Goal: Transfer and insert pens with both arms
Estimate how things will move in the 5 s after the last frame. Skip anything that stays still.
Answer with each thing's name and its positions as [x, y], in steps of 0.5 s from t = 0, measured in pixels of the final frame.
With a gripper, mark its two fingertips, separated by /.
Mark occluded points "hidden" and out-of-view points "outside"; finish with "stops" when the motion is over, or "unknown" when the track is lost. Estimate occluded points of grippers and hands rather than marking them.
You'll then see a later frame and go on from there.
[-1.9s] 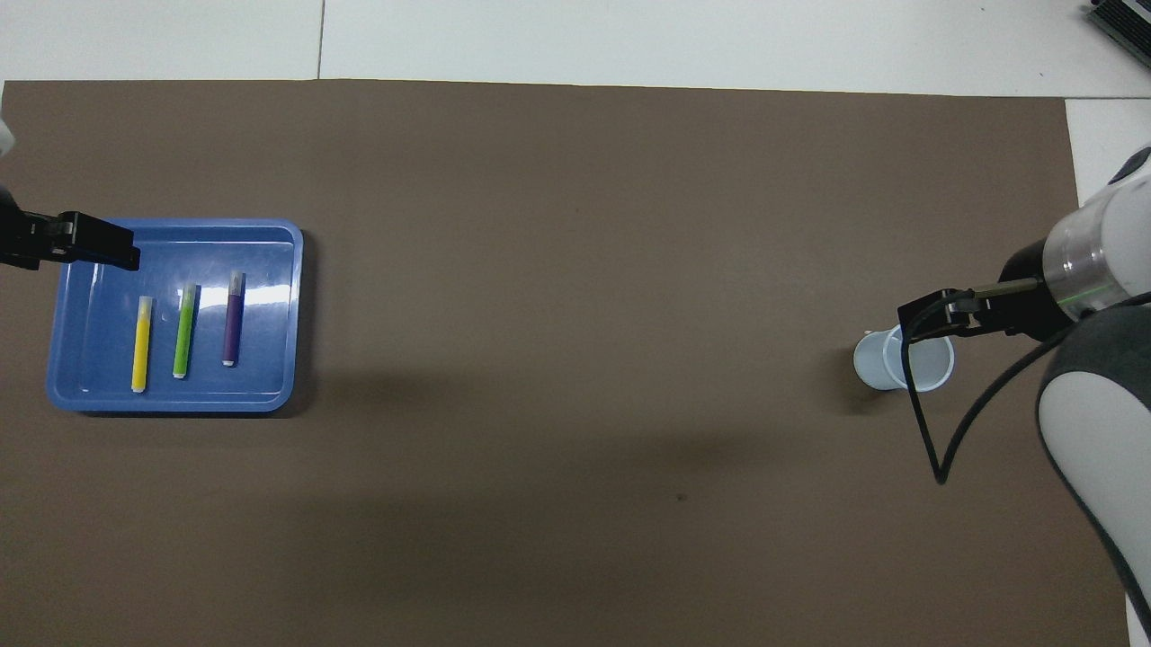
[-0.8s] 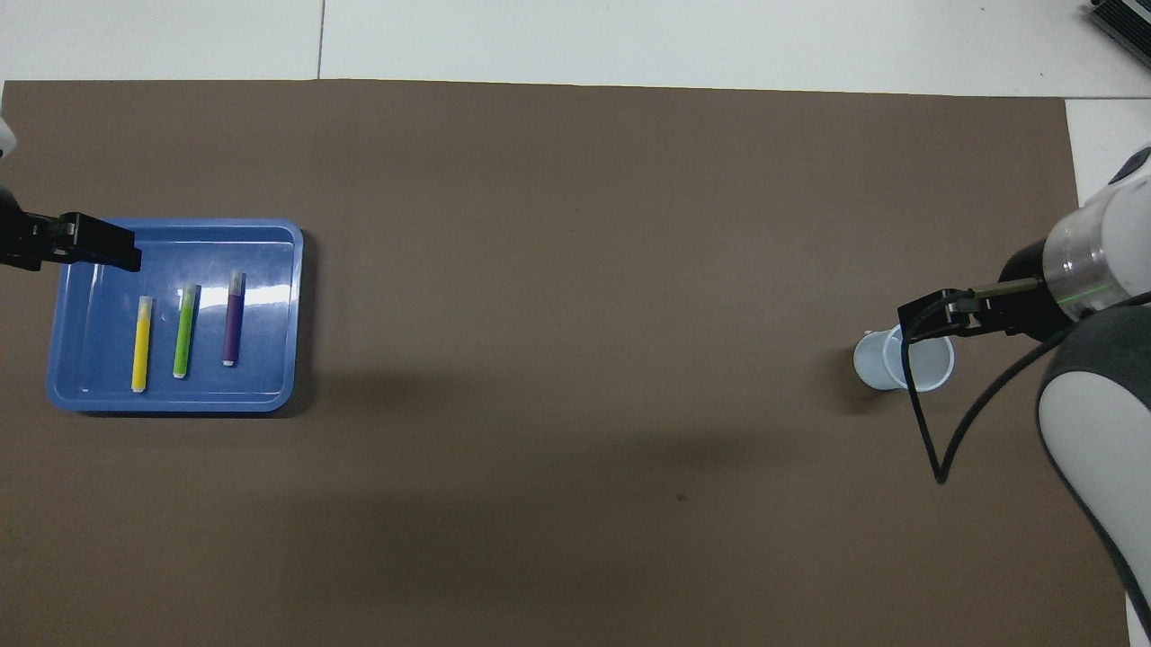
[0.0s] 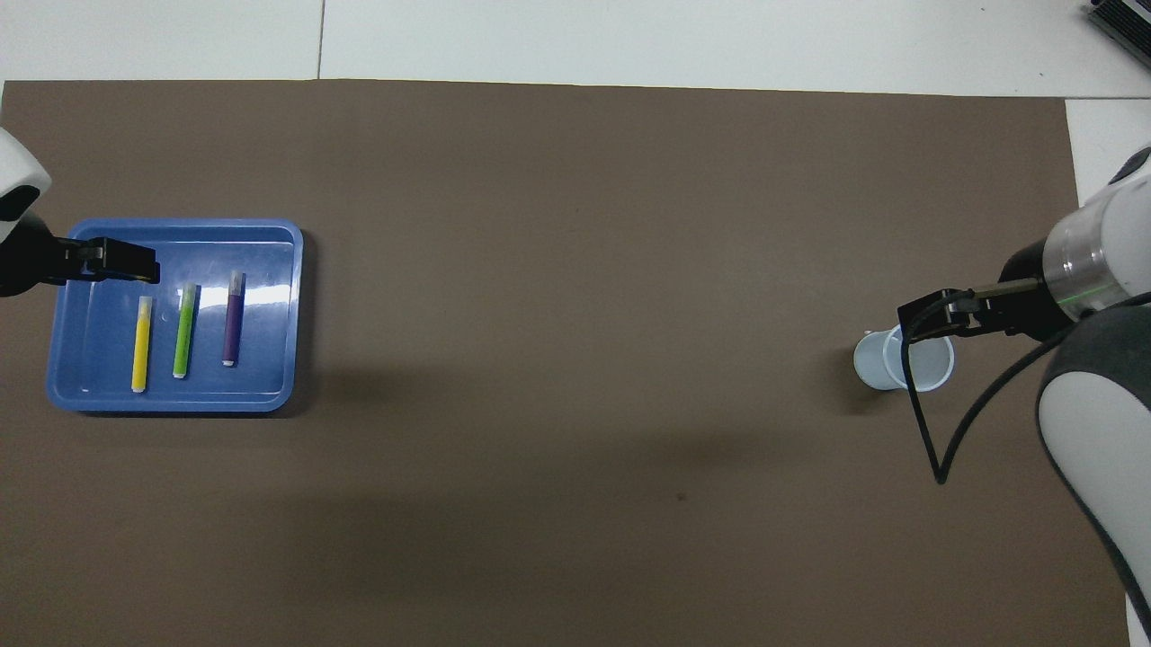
purple pen: [232, 320] [232, 320] [232, 320] [232, 320] [232, 320] [232, 320] [234, 319] [245, 317] [271, 300] [298, 284] [385, 278]
robot's left gripper: [150, 272]/[62, 274] [160, 316]/[79, 322] [191, 323]/[117, 330] [220, 320]/[151, 325] [243, 311]/[178, 316] [266, 306]/[204, 313] [252, 305]/[226, 308] [247, 305]/[235, 307] [251, 289]/[240, 293] [290, 261]/[282, 270] [376, 263]/[373, 276]
robot's right gripper: [1005, 324]/[910, 332] [1005, 324]/[910, 332] [1005, 324]/[910, 332] [1010, 323]/[915, 330] [1020, 323]/[923, 329] [1001, 319]/[909, 323] [992, 325]/[901, 328] [975, 336]/[890, 336] [928, 344]/[851, 336] [888, 352]/[819, 326] [800, 365]/[735, 323]

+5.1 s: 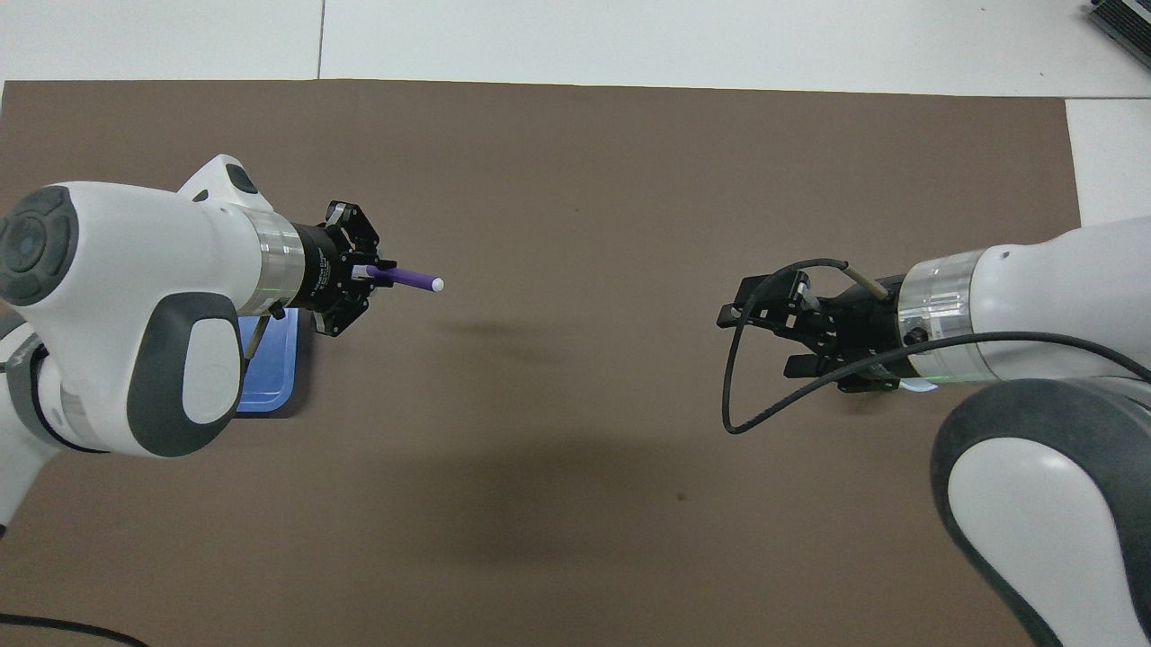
purple pen: [399, 277] [441, 303] [465, 306] [478, 307] [478, 307] [478, 307] [478, 306] [478, 304] [478, 304] [515, 316] [634, 365]
robot's left gripper: [386, 263]/[384, 277] [434, 288]/[434, 303] [469, 300]/[471, 315] [470, 295]/[472, 310] [470, 295]/[473, 310] [470, 294]/[473, 309] [470, 294]/[473, 309] [470, 292]/[473, 307] [470, 291]/[474, 305] [457, 252]/[480, 326] [418, 279]/[421, 352]
robot's right gripper: [786, 365]/[724, 319] [665, 350]/[619, 284] [571, 352]/[528, 285] [527, 352]/[488, 290] [530, 326]/[502, 277] [523, 323]/[499, 280] [515, 319]/[498, 289] [513, 303]/[505, 288] [513, 302]/[506, 287] [539, 308]/[529, 296] [644, 353]/[630, 349]

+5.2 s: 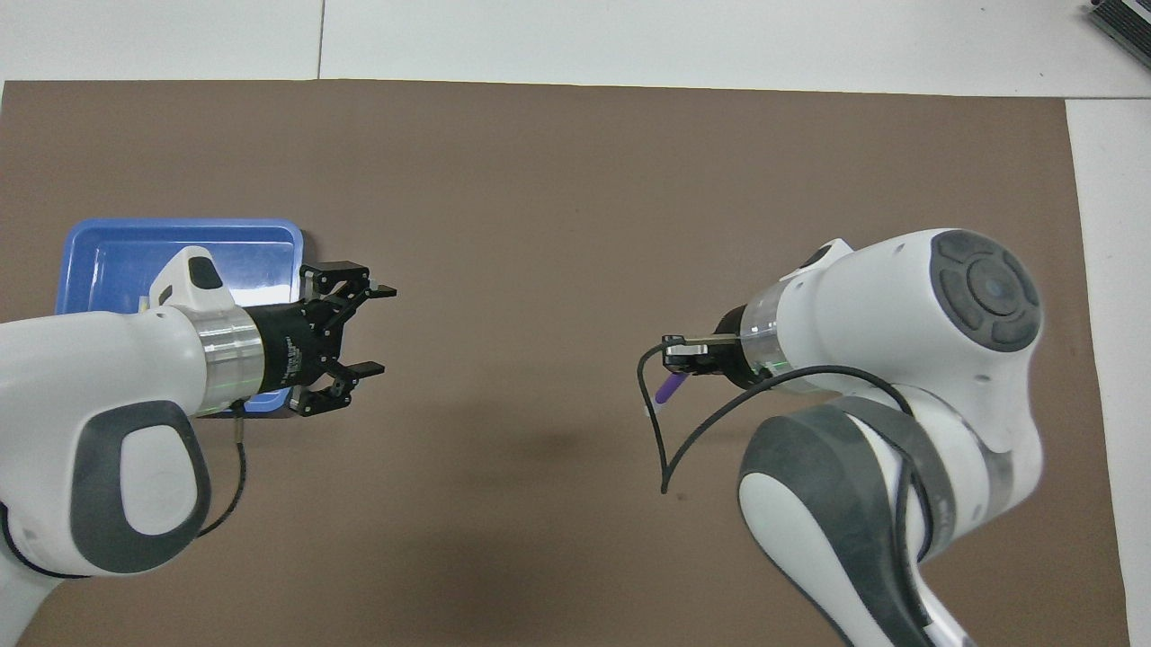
purple pen: [674, 381] hidden hidden [913, 340] [901, 351] hidden hidden hidden hidden hidden hidden
green pen: hidden [183, 331] [183, 331] [183, 331] [183, 331] [183, 331] [183, 331] [188, 331] [192, 332] [213, 332] [294, 324]
robot's left gripper: [384, 290]/[375, 360] [268, 344]/[218, 384] [199, 362]/[132, 379] [200, 340]/[137, 350] [210, 329]/[148, 332] [214, 320]/[152, 318] [206, 317]/[167, 316] [192, 315]/[181, 314] [198, 316]/[186, 316] [214, 310]/[203, 313] [294, 299]/[286, 308]
robot's right gripper: [695, 365]/[680, 365] [846, 350]/[833, 360] [943, 298]/[934, 312] [914, 314]/[905, 326] [920, 329]/[906, 348] [930, 320]/[881, 374] [845, 338]/[777, 360] [743, 370]/[675, 350] [682, 357]/[620, 323] [664, 351]/[610, 306] [658, 355]/[605, 307]

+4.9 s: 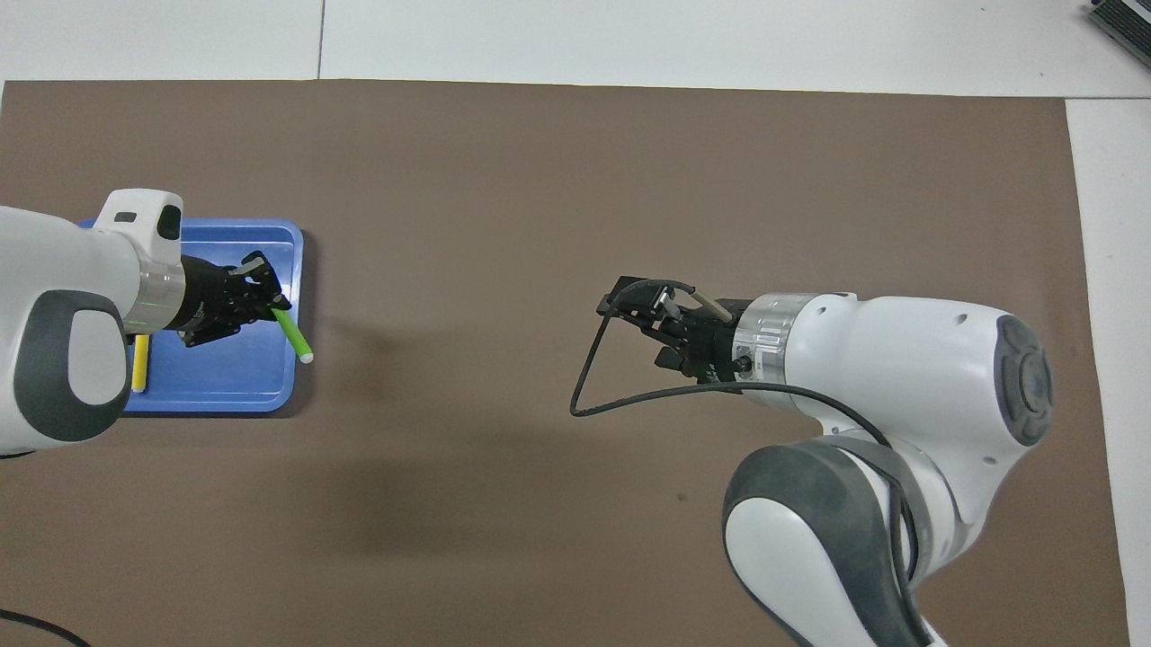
green pen: [288, 325] [335, 315] [417, 315] [466, 328] [480, 342] stops
robot's left gripper: [282, 300]/[273, 309] [325, 294]/[321, 308] [396, 301]/[397, 316] [452, 319]/[456, 333] [464, 331]/[468, 346] [460, 336]/[464, 351] [461, 337]/[466, 352] [464, 336]/[468, 351] [464, 336]/[468, 351] [463, 334]/[468, 349] [460, 326]/[469, 355]
robot's right gripper: [658, 354]/[604, 307] [648, 350]/[597, 298] [649, 349]/[599, 297] [624, 347]/[579, 298] [565, 354]/[523, 310] [551, 353]/[514, 315] [519, 357]/[481, 319] [511, 349]/[483, 322] [506, 345]/[485, 323] [502, 338]/[492, 328] [503, 337]/[493, 326]

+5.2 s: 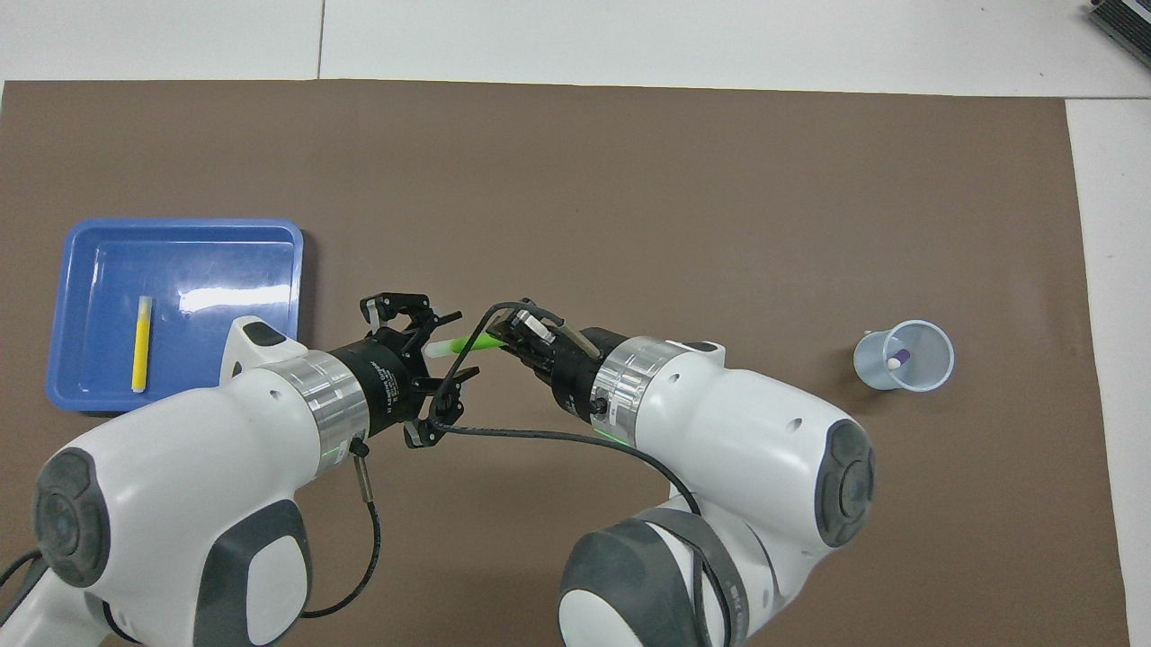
green pen: [471, 343] [543, 383] [669, 406] [798, 399] hidden [913, 324] [908, 343] [903, 360] [901, 366] hidden hidden
robot's left gripper: [453, 315]/[470, 364] [446, 326]/[450, 378] [356, 364]/[330, 403] [227, 389]/[186, 407] [156, 393]/[110, 398] [145, 367]/[101, 368] [143, 338]/[99, 339] [166, 330]/[125, 331] [159, 330]/[119, 330] [148, 329]/[136, 329] [148, 329]/[136, 330]
robot's right gripper: [504, 337]/[494, 327] [564, 366]/[551, 360] [677, 389]/[663, 391] [834, 363]/[821, 371] [913, 310]/[904, 323] [912, 304]/[904, 317] [910, 326]/[902, 338] [915, 339]/[905, 352] [928, 330]/[897, 368] [912, 321]/[865, 374] [873, 324]/[814, 364]

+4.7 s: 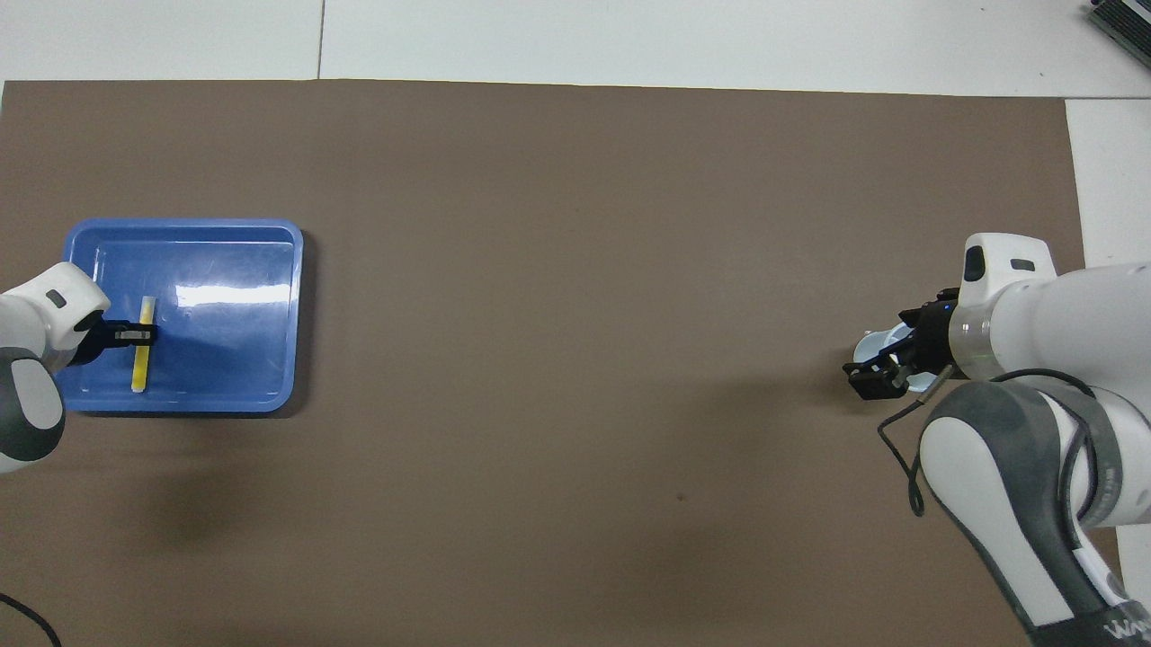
yellow pen: [142, 343] [154, 340] [183, 321] [234, 297] [290, 274] [373, 290] [425, 320] [462, 334] [478, 346] [480, 359] [476, 359]
robot's left gripper: [148, 329]/[136, 329] [157, 325]/[146, 327] [183, 298]/[172, 303] [227, 274]/[220, 284] [277, 256]/[275, 270] [357, 274]/[358, 290] [412, 311]/[413, 327] [453, 325]/[456, 341] [465, 335]/[467, 350] [467, 348]/[469, 364] [465, 348]/[468, 364]
robot's right gripper: [902, 321]/[850, 370] [855, 330]/[793, 361] [830, 338]/[765, 352] [793, 353]/[729, 347] [772, 359]/[712, 337] [762, 364]/[702, 340] [763, 360]/[704, 335] [763, 361]/[703, 338] [738, 358]/[683, 326] [631, 360]/[581, 311] [556, 383]/[515, 328]

